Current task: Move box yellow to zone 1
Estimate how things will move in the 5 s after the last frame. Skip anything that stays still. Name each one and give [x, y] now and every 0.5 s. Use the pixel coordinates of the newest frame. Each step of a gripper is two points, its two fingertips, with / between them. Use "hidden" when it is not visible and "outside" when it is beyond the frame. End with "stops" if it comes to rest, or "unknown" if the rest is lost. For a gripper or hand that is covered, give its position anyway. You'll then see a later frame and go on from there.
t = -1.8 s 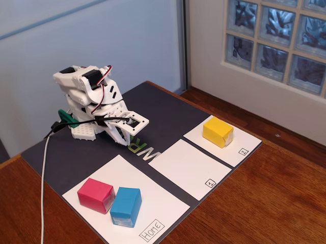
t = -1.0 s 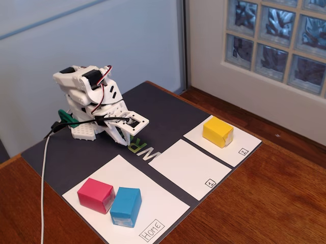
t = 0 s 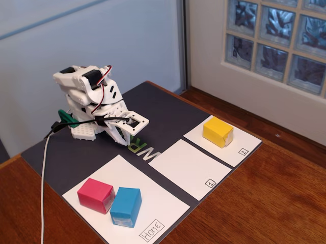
gripper: [122, 144]/[122, 144] [121, 144]/[121, 144] [121, 132]/[121, 132] [131, 115]/[131, 115] [156, 114]/[156, 114] [166, 111]/[166, 111] [170, 108]/[170, 108] [189, 103]/[189, 103] [205, 105]/[185, 124] [219, 104]/[196, 131] [220, 117]/[201, 136]

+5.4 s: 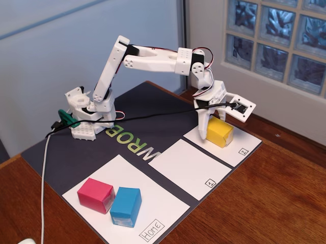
yellow box: [218, 132] [218, 131] [218, 130] [209, 131] [194, 133] [184, 140] [183, 154] [186, 161] [191, 160] stops
gripper: [223, 120]/[206, 139] [225, 124]/[208, 141] [220, 128]/[213, 138] [222, 119]/[216, 129] [210, 114]/[202, 125] [183, 136]/[173, 146] [188, 149]/[178, 159] [189, 158]/[178, 168] [194, 157]/[184, 167] [194, 157]/[177, 173] [201, 143]/[183, 162]

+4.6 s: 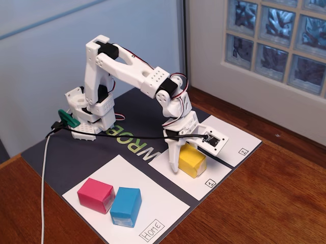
gripper: [195, 156]/[177, 172] [201, 137]/[183, 157] [179, 125]/[177, 127] [143, 133]/[143, 133] [128, 144]/[128, 144] [124, 143]/[124, 143] stops

